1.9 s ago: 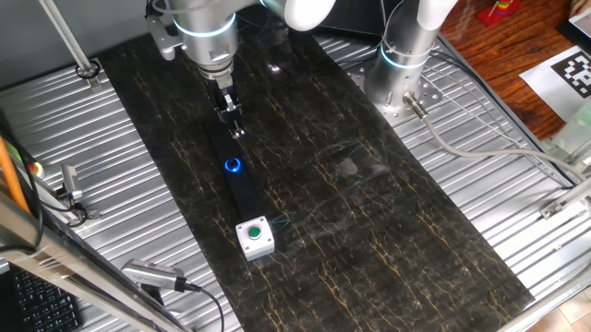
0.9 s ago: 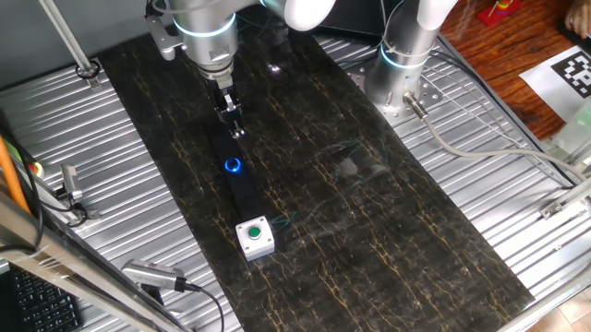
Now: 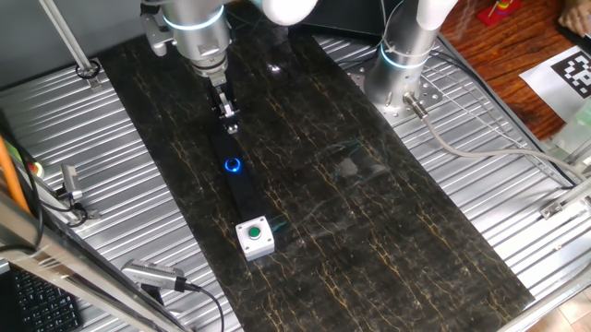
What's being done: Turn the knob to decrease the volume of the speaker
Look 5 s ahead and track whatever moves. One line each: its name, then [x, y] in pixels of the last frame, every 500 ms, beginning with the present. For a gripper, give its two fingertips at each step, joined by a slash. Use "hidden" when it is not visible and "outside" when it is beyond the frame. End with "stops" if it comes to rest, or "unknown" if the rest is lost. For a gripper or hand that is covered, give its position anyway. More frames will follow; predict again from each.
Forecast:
gripper: [231, 131]/[225, 118] [231, 129]/[231, 129] [231, 142]/[231, 142] [228, 153]/[228, 153] [224, 159]/[224, 159] [224, 162]/[224, 162] stops

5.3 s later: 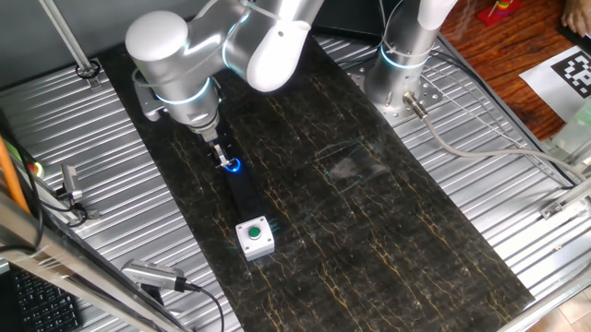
gripper: [227, 163]/[227, 163] [227, 164]/[227, 164] [230, 163]/[230, 163] [235, 162]/[232, 162] [244, 161]/[228, 162] [240, 157]/[229, 160] [240, 159]/[229, 161] [242, 158]/[227, 162] stops

